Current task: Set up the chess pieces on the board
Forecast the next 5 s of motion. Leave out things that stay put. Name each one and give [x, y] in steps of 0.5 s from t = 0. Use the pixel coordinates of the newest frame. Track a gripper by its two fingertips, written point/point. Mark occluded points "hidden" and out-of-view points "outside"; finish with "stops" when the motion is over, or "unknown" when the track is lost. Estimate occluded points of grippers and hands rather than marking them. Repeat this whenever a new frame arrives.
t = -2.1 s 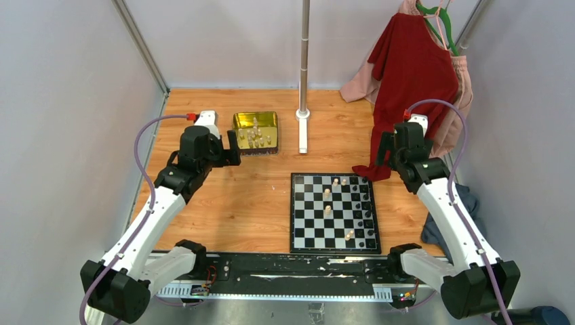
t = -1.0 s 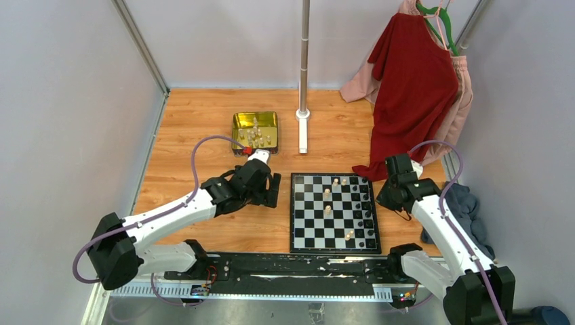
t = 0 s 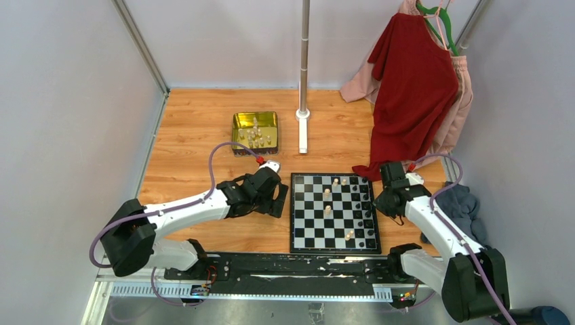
black and white chessboard: [334, 213] [333, 213] [330, 213] [327, 213] [320, 212] [315, 212] [312, 211] stops
cream chess piece: [327, 192] [325, 192] [322, 192] [318, 192] [311, 191] [305, 191] [302, 190] stops
cream chess piece: [328, 210] [326, 210] [323, 210] [320, 209] [312, 208] [307, 208] [304, 208] [302, 207] stops
robot's left gripper: [256, 201]/[280, 209] [258, 204]/[282, 213] [257, 208]/[280, 217] [257, 207]/[281, 215] [250, 203]/[274, 211] [243, 199]/[268, 206] [241, 193]/[265, 198] [240, 188]/[265, 191] [241, 181]/[265, 185] [242, 176]/[266, 180] [243, 171]/[266, 176]
robot's right gripper: [380, 208]/[380, 208] [378, 211]/[378, 211] [373, 209]/[373, 209] [368, 207]/[368, 207] [361, 204]/[361, 204] [356, 203]/[356, 203] [352, 201]/[352, 201] [350, 197]/[350, 197] [349, 192]/[349, 192] [348, 188]/[348, 188] [347, 182]/[347, 182]

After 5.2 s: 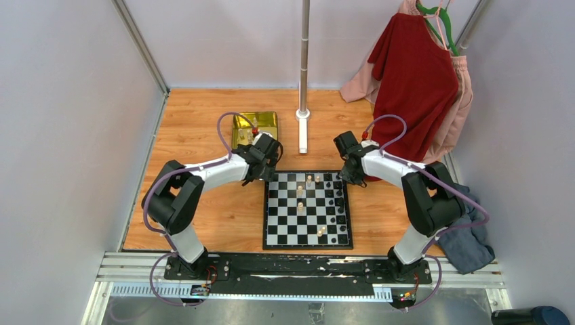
robot's left gripper: [242, 170]/[266, 175] [245, 165]/[269, 167] [235, 169]/[261, 169] [233, 197]/[256, 195] [244, 205]/[253, 204] [261, 208]/[261, 208] [266, 208]/[266, 208] [264, 204]/[264, 204] [263, 198]/[263, 198] [263, 191]/[263, 191] [265, 184]/[265, 184]
robot's right gripper: [347, 182]/[347, 182] [344, 180]/[344, 180] [350, 182]/[351, 183] [357, 199]/[358, 199] [356, 205]/[356, 205] [354, 207]/[354, 207] [351, 205]/[351, 205] [348, 200]/[348, 200] [346, 196]/[346, 196] [345, 191]/[345, 191] [347, 189]/[347, 189]

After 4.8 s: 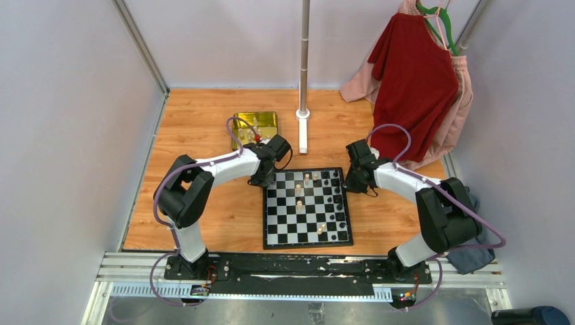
robot's left gripper: [264, 187]/[264, 187] [268, 182]/[268, 182] [268, 177]/[272, 177] [254, 167]/[274, 165] [233, 185]/[258, 181] [234, 188]/[260, 184] [256, 175]/[278, 178] [280, 176]/[298, 183] [291, 178]/[306, 185] [293, 183]/[303, 188] [297, 183]/[301, 185]
robot's right gripper: [345, 190]/[345, 190] [348, 188]/[348, 188] [348, 187]/[348, 187] [351, 173]/[352, 173] [336, 162]/[341, 162] [313, 167]/[320, 165] [319, 163]/[326, 160] [347, 164]/[354, 163] [350, 166]/[357, 165] stops

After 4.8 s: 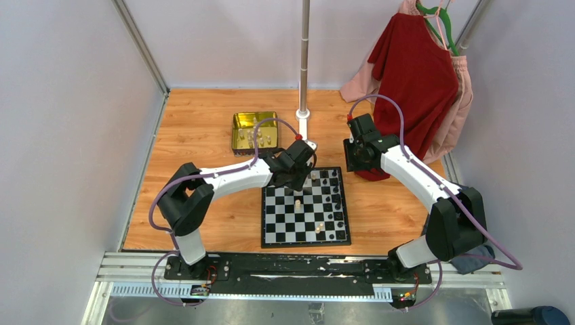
robot's left gripper: [296, 184]/[301, 186] [297, 183]/[300, 185] [292, 181]/[296, 183] [282, 183]/[286, 184] [272, 189]/[276, 190] [266, 195]/[270, 196] [265, 196]/[269, 197] [268, 195]/[272, 195] stops

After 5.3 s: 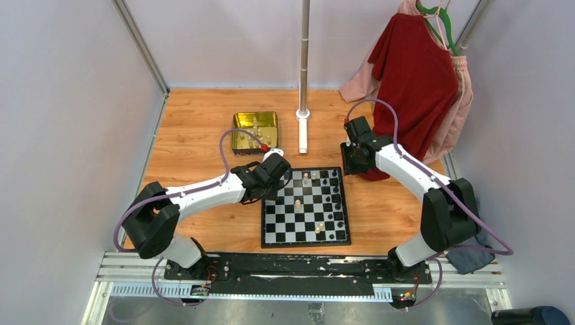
robot's left gripper: [269, 192]/[273, 193] [270, 192]/[273, 193] [270, 192]/[274, 193] [270, 192]/[275, 193] [266, 194]/[276, 196] [263, 186]/[275, 188] [277, 185]/[291, 191] [290, 195]/[302, 204] [294, 200]/[304, 208] [300, 203]/[303, 205] [294, 193]/[298, 195]

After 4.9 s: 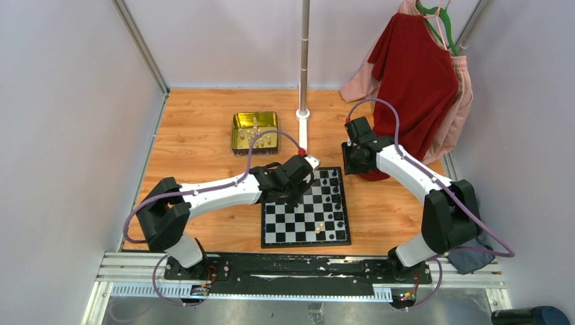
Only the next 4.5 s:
robot's left gripper: [296, 198]/[300, 200] [278, 195]/[282, 196] [269, 198]/[274, 199] [265, 202]/[270, 203] [265, 204]/[270, 205] stops

